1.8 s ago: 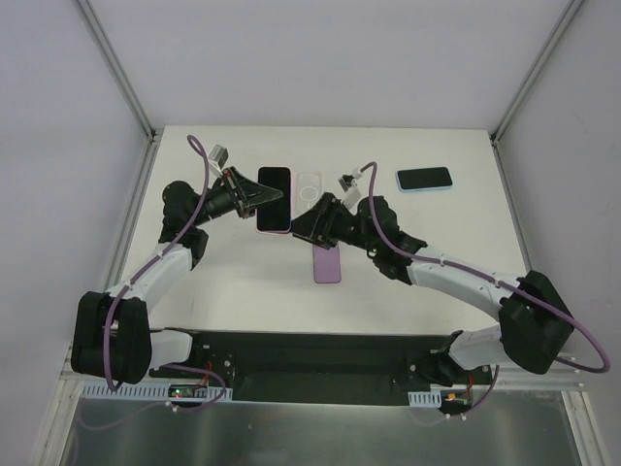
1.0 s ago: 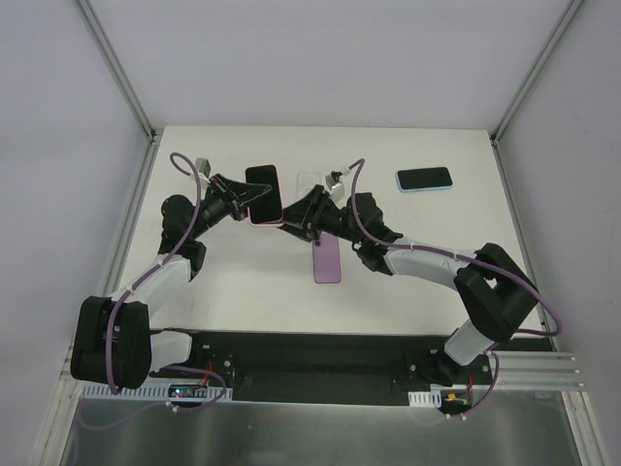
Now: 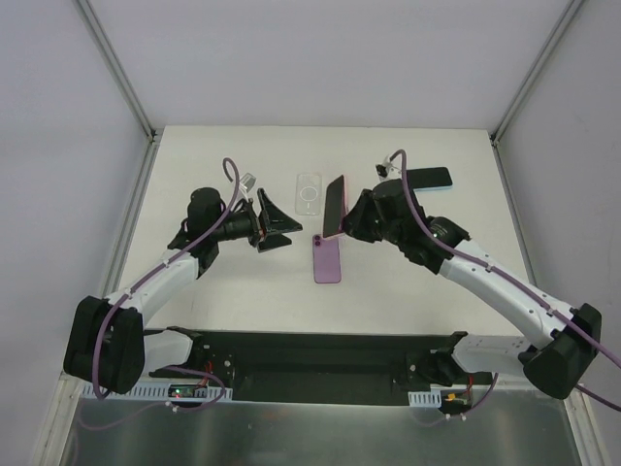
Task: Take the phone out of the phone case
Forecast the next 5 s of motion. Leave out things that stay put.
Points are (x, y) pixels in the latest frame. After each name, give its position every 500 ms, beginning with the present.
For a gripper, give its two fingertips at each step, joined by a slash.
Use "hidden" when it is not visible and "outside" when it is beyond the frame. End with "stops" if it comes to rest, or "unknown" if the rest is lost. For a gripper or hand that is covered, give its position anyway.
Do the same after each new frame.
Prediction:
purple phone with black screen: (334, 206) (345, 220) (356, 234) (368, 248) (368, 247) (368, 245) (367, 251) (356, 259) (351, 264) (360, 265) (367, 268)
pink phone case: (336, 207) (347, 221) (359, 234) (370, 248) (371, 247) (371, 245) (370, 252) (358, 260) (353, 264) (362, 265) (369, 268)
robot's left gripper: (293, 239)/(301, 225) (293, 243)/(302, 229) (292, 246)/(302, 231) (292, 247)/(302, 233) (292, 246)/(301, 232) (291, 248)/(301, 233) (315, 249)/(328, 234) (327, 255)/(344, 241) (332, 270)/(351, 258) (341, 273)/(356, 264) (353, 277)/(363, 273)
robot's right gripper: (340, 224)/(342, 224) (377, 253)/(379, 252) (377, 265)/(379, 265) (374, 264)/(378, 263) (374, 263)/(378, 262) (374, 261)/(376, 260) (369, 264)/(372, 264) (357, 279)/(360, 278) (355, 280)/(357, 279) (363, 281)/(365, 281) (373, 285)/(375, 285)

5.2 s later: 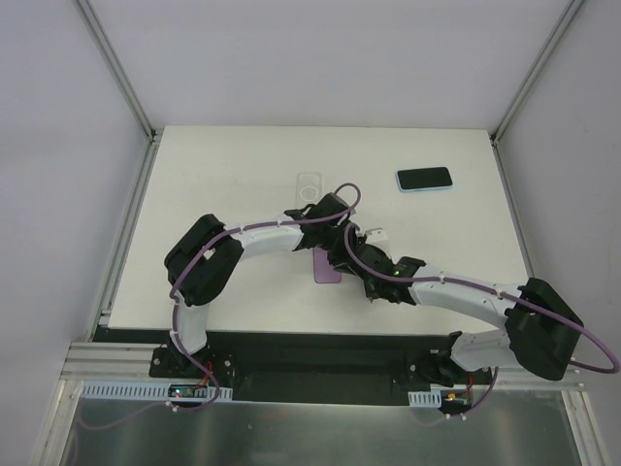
purple phone with black screen: (370, 271) (375, 274) (378, 272) (380, 272) (383, 271) (384, 271) (382, 269) (360, 269) (322, 269) (305, 272) (269, 251)
pink phone case: (372, 271) (377, 274) (380, 272) (382, 272) (385, 271) (386, 271) (385, 270) (390, 269) (400, 267) (402, 264) (414, 253)
purple phone: (327, 258) (327, 258) (327, 258) (327, 258) (327, 258) (327, 258) (327, 258) (320, 254) (307, 246) (304, 243) (303, 243)
robot's left gripper: (359, 276)/(366, 274) (368, 276)/(373, 275) (369, 276)/(374, 276) (372, 279)/(376, 279) (375, 278)/(379, 278) (374, 274)/(378, 274) (369, 270)/(374, 271) (362, 269)/(366, 270) (311, 269)/(314, 270) (304, 276)/(304, 276) (280, 243)/(281, 243)
robot's right gripper: (373, 285)/(376, 285) (380, 284)/(383, 284) (383, 284)/(386, 284) (384, 285)/(386, 286) (386, 285)/(389, 285) (386, 285)/(388, 286) (383, 284)/(386, 285) (378, 284)/(380, 285) (398, 281)/(400, 282) (400, 280)/(402, 281) (402, 263)/(404, 265)

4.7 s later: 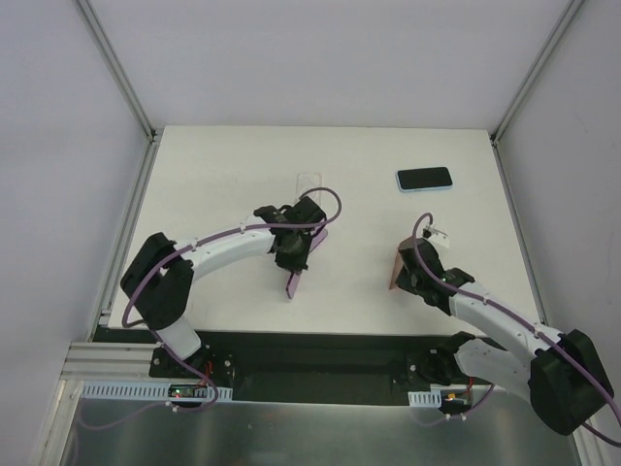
purple phone with black screen: (298, 271) (244, 233) (227, 242) (213, 249) stops
pink phone case: (402, 263) (424, 244) (430, 252) (435, 258) stops
robot's left gripper: (298, 271)/(298, 271) (247, 233)/(247, 233) (208, 243)/(209, 243) (198, 243)/(219, 245) (213, 233)/(241, 230) (228, 249)/(254, 246) (228, 252)/(254, 249) (230, 252)/(256, 250) stops
robot's right gripper: (399, 277)/(402, 278) (420, 256)/(422, 258) (424, 256)/(447, 276) (437, 244)/(464, 263) (422, 194)/(448, 214) (400, 159)/(423, 178) (400, 157)/(422, 172) (406, 170)/(430, 182) (410, 184)/(434, 197) (410, 190)/(435, 203) (406, 189)/(429, 207)

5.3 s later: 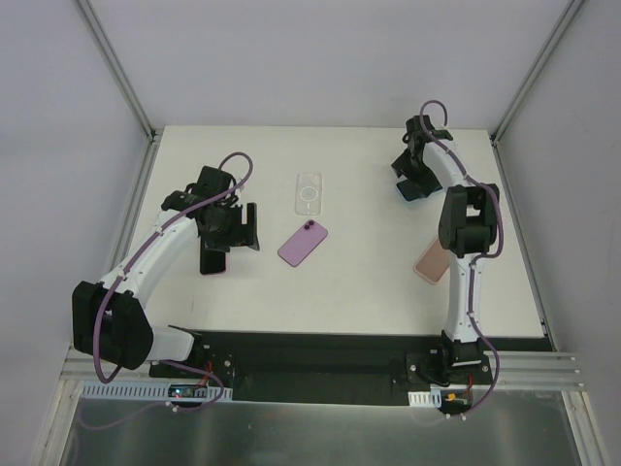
black phone: (423, 185) (423, 185) (424, 186) (410, 203) (397, 221) (380, 239) (353, 259) (344, 262) (344, 264) (345, 261) (350, 248)
light blue phone case: (423, 186) (423, 186) (424, 187) (410, 204) (397, 222) (380, 240) (353, 260) (344, 263) (344, 265) (345, 262) (350, 249)
robot's left gripper: (233, 249)/(258, 247) (233, 249)/(259, 247) (234, 249)/(259, 247) (235, 249)/(260, 247) (249, 236)/(273, 232) (279, 236)/(298, 225) (316, 253)/(334, 241) (327, 265)/(343, 254) (343, 256)/(344, 255) (342, 257)/(343, 256) (349, 243)/(350, 242)
robot's right gripper: (403, 177)/(424, 195) (405, 182)/(426, 199) (404, 187)/(424, 204) (405, 192)/(424, 207) (394, 212)/(416, 225) (359, 254)/(384, 262) (338, 275)/(362, 281) (331, 277)/(354, 283) (331, 276)/(356, 282) (357, 255)/(384, 264) (367, 269)/(397, 277)

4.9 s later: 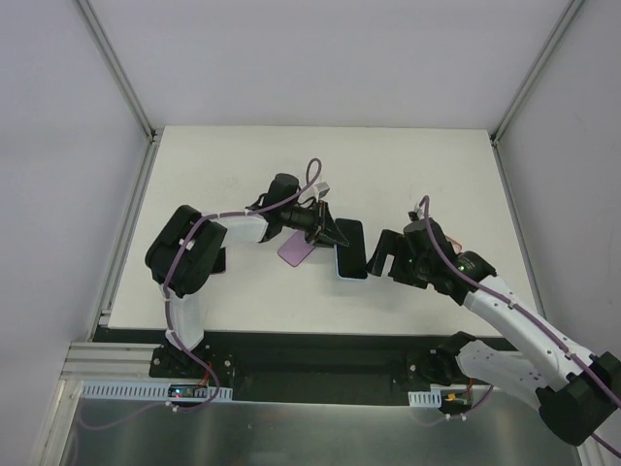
black phone: (350, 249) (350, 248) (345, 248) (343, 236) (342, 223) (337, 223) (337, 223) (336, 222) (334, 221) (331, 218) (329, 212)
light blue phone case: (350, 249) (350, 249) (345, 249) (343, 237) (342, 224) (337, 224) (337, 224) (336, 223) (334, 222) (331, 219) (329, 213)
robot's left gripper: (348, 244)/(349, 243) (349, 241)/(350, 241) (344, 241)/(345, 240) (338, 239)/(339, 238) (338, 216)/(338, 215) (332, 218)/(333, 217) (332, 218)/(333, 216) (333, 217)/(333, 215) (331, 215)/(331, 214) (330, 211)/(330, 210) (330, 205)/(330, 204)
robot's right gripper: (367, 268)/(398, 276) (372, 272)/(404, 279) (364, 271)/(395, 279) (357, 262)/(384, 272) (364, 282)/(394, 287) (373, 248)/(402, 256) (364, 248)/(388, 260) (364, 248)/(386, 259) (356, 248)/(378, 258) (341, 248)/(358, 256) (334, 240)/(345, 251)

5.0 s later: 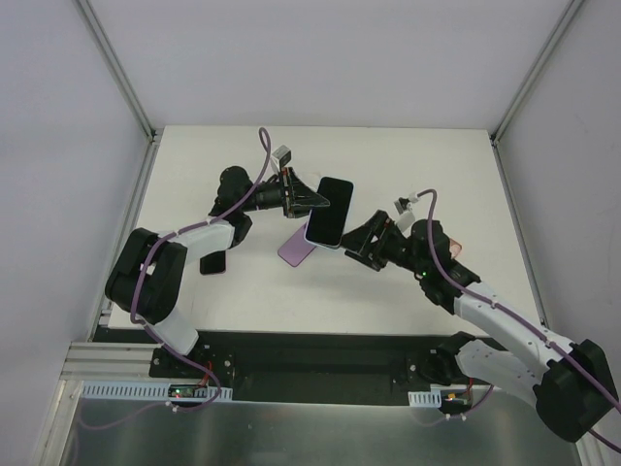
black phone: (329, 212) (326, 205) (333, 208) (370, 218) (371, 255) (359, 261) (354, 261) (357, 265) stops
light blue phone case: (329, 213) (326, 206) (334, 209) (371, 219) (374, 256) (364, 262) (359, 261) (361, 265) stops
robot's left gripper: (330, 205)/(330, 204) (328, 198)/(328, 197) (328, 204)/(328, 203) (334, 236)/(341, 223) (342, 263)/(353, 254) (339, 267)/(354, 258) (341, 273)/(359, 267) (340, 271)/(357, 266) (301, 251)/(317, 241) stops
robot's right gripper: (334, 239)/(345, 250) (328, 226)/(337, 238) (332, 227)/(332, 228) (384, 235)/(385, 235) (382, 265)/(383, 266) (367, 272)/(368, 272) stops

